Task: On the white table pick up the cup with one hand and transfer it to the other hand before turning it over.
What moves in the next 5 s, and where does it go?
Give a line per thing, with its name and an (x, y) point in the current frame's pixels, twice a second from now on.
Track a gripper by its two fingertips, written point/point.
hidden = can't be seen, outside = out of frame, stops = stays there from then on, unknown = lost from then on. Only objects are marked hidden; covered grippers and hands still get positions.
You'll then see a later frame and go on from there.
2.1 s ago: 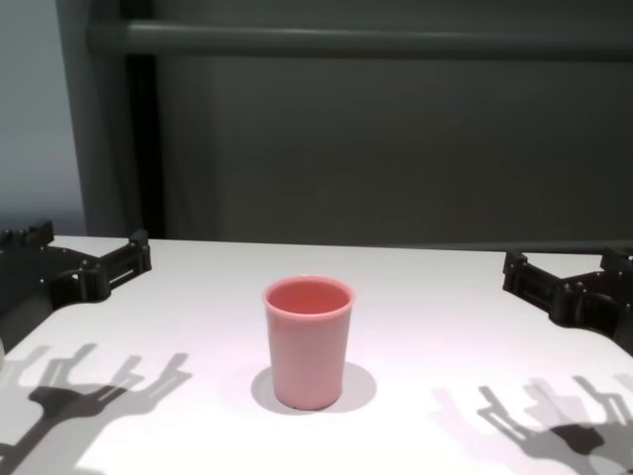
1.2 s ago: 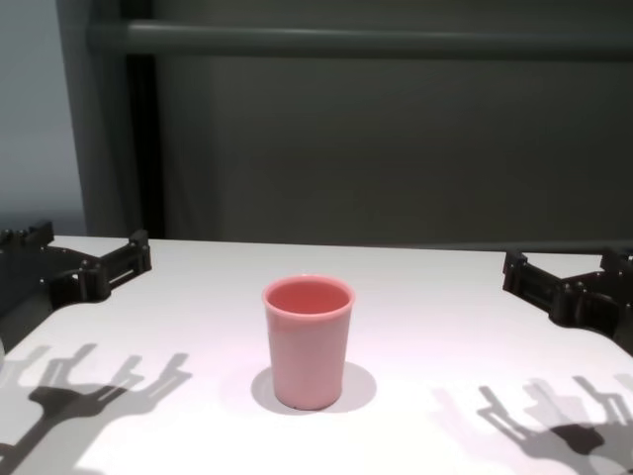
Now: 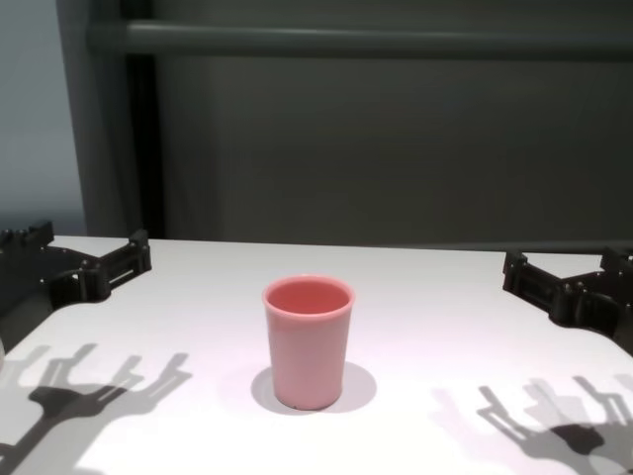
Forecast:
robot's left gripper: (53, 229)/(140, 238) (53, 229)/(140, 238) (53, 229)/(140, 238) (53, 229)/(140, 238) (53, 229)/(140, 238) (53, 229)/(140, 238) (53, 229)/(140, 238) (53, 228)/(140, 238) (56, 213)/(142, 231) (78, 186)/(157, 226) (117, 166)/(175, 235)

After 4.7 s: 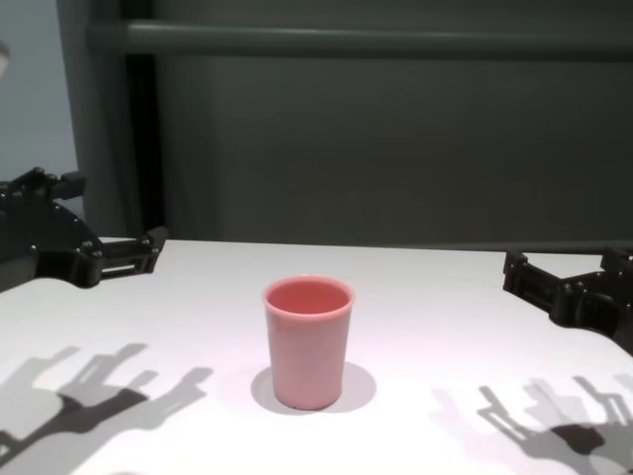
robot's left gripper: (94, 178)/(166, 230) (133, 159)/(180, 238) (167, 138)/(190, 232) (192, 139)/(189, 239) (208, 156)/(181, 254) (222, 171)/(176, 264) (226, 194)/(167, 281) (225, 217)/(156, 297) (241, 227)/(165, 300) (275, 228)/(195, 297) (305, 238)/(222, 303)

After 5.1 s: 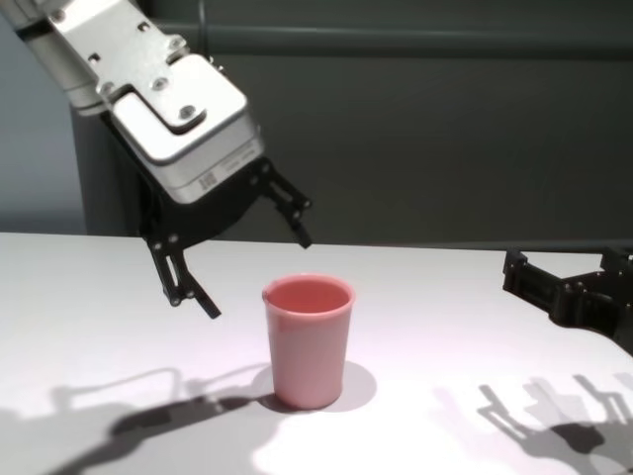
robot's left gripper: (309, 241)/(226, 306) (321, 259)/(238, 322) (322, 287)/(240, 347) (321, 313)/(239, 374) (320, 317)/(240, 377) (318, 312)/(240, 373) (321, 312)/(243, 373) (325, 310)/(247, 372) (322, 314)/(251, 370) (310, 324)/(263, 361) (295, 332)/(275, 348)

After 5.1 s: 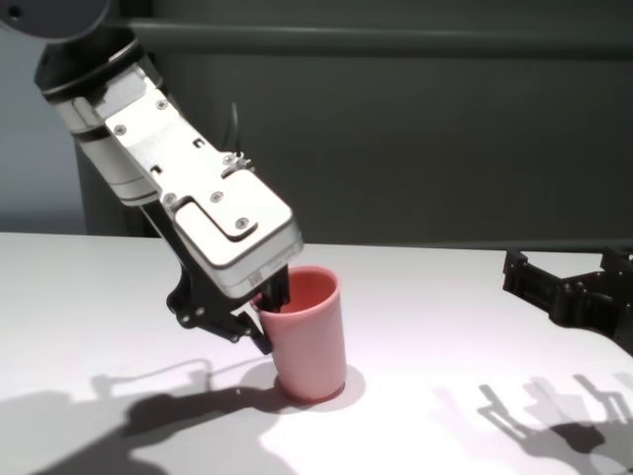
pink plastic cup: (302, 332) (304, 326) (313, 323) (324, 286) (342, 218) (362, 170) (382, 109) (401, 70) (449, 73) (456, 76) (447, 77)
robot's left gripper: (292, 333)/(277, 346) (287, 335)/(281, 340) (296, 334)/(290, 339) (312, 303)/(308, 309) (332, 245)/(329, 251) (359, 187)/(359, 193) (381, 123)/(383, 127) (404, 89)/(406, 92) (441, 88)/(444, 91) (453, 89)/(456, 92) (449, 90)/(452, 93)

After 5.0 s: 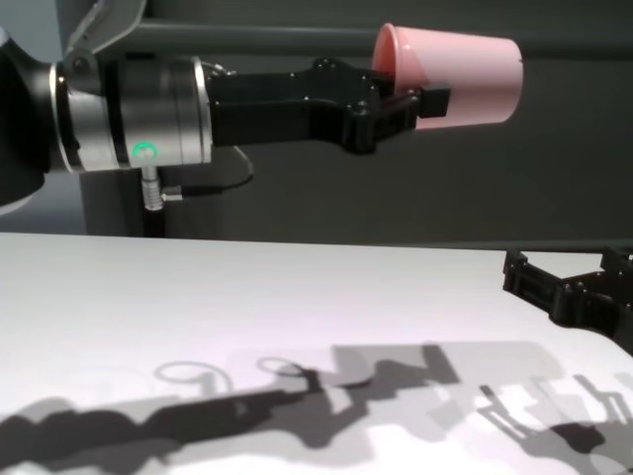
robot's right gripper: (518, 252)/(610, 252) (518, 252)/(610, 252) (518, 252)/(610, 252) (518, 252)/(610, 252) (534, 249)/(626, 252) (574, 234)/outside (602, 206)/outside (625, 182)/outside outside/(631, 251) (628, 139)/(605, 234) (613, 109)/(578, 207)

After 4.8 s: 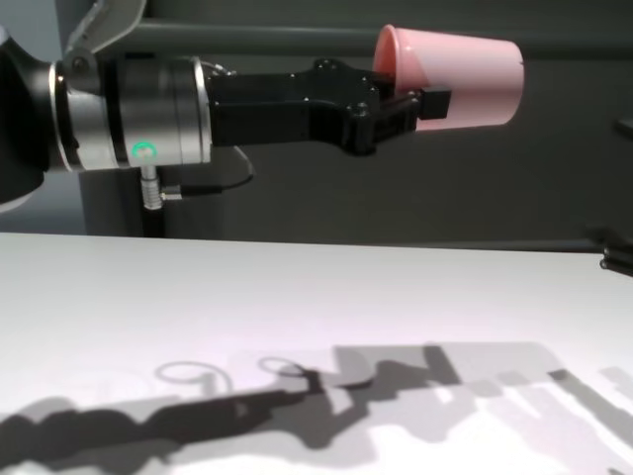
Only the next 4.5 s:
robot's right gripper: (621, 122)/(590, 219) (598, 87)/(557, 187) (566, 54)/(521, 158) (541, 31)/(493, 138) (522, 19)/(475, 126) (507, 22)/(466, 127) (495, 30)/(460, 133) (490, 30)/(457, 133) stops

